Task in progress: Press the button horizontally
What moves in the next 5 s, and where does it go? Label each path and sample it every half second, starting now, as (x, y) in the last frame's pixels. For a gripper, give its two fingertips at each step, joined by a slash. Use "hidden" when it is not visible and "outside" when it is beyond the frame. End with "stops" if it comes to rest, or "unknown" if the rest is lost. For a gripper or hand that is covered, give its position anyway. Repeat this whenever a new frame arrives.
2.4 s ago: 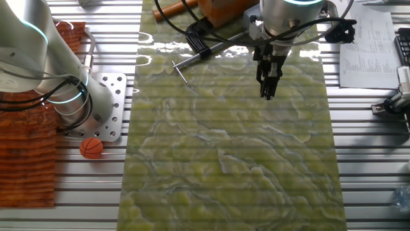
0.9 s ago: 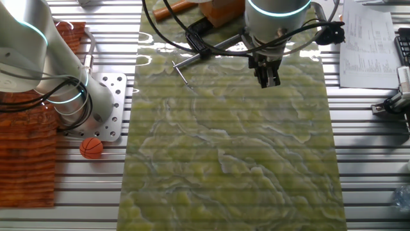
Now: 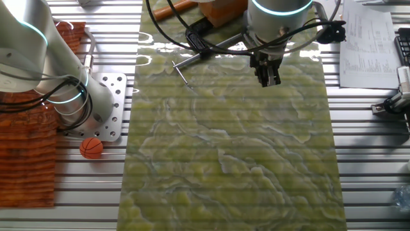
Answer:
gripper: (262, 79)/(262, 79) (264, 83)/(264, 83) (272, 79)/(272, 79) (270, 74)/(270, 74) (275, 64)/(275, 64) (284, 58)/(284, 58) (287, 56)/(287, 56) (286, 58)/(286, 58) (279, 51)/(279, 51) (278, 50)/(278, 50) (276, 50)/(276, 50)

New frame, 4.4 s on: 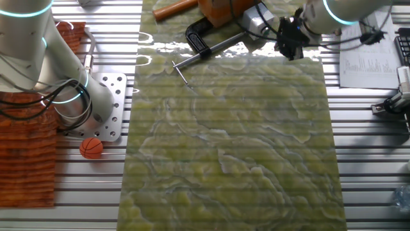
gripper: (277, 50)/(277, 50) (276, 50)/(276, 50) (276, 52)/(278, 57) (274, 47)/(276, 53) (270, 32)/(272, 44) (271, 22)/(274, 40) (273, 23)/(276, 42) (274, 25)/(278, 43) (275, 30)/(278, 48) stops

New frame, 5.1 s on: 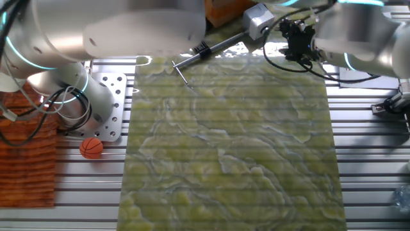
gripper: (275, 33)/(279, 50) (266, 32)/(269, 50) (265, 28)/(268, 45) (263, 25)/(266, 42) (266, 20)/(269, 38) (266, 19)/(268, 37) (265, 17)/(267, 35) stops

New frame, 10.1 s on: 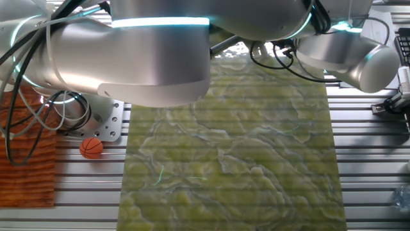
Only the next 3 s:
gripper: (262, 15)/(264, 32) (264, 19)/(268, 37) (267, 27)/(270, 39) (271, 38)/(271, 40) (277, 50)/(277, 50) (279, 55)/(279, 55) (282, 62)/(282, 62)

